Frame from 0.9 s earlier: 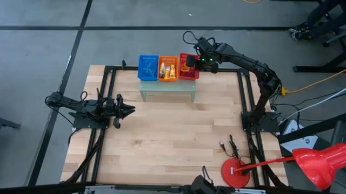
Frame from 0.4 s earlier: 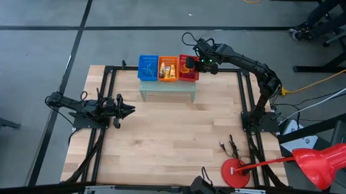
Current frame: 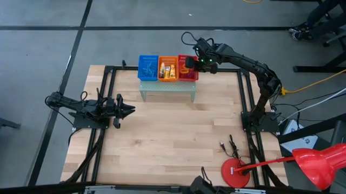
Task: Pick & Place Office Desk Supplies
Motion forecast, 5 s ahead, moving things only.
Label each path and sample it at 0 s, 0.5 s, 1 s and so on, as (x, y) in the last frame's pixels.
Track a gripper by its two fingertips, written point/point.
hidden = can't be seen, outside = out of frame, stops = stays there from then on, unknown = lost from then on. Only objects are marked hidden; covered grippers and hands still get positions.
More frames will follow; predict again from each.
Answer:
robot's right gripper: (194, 71)/(195, 71) (191, 70)/(194, 71) (193, 61)/(197, 62) (197, 60)/(202, 61) (203, 50)/(206, 48) (206, 98)/(207, 92) (218, 119)/(215, 113) (224, 122)/(221, 117) (226, 129)/(222, 124) (243, 128)/(238, 122) (247, 124)/(243, 119)

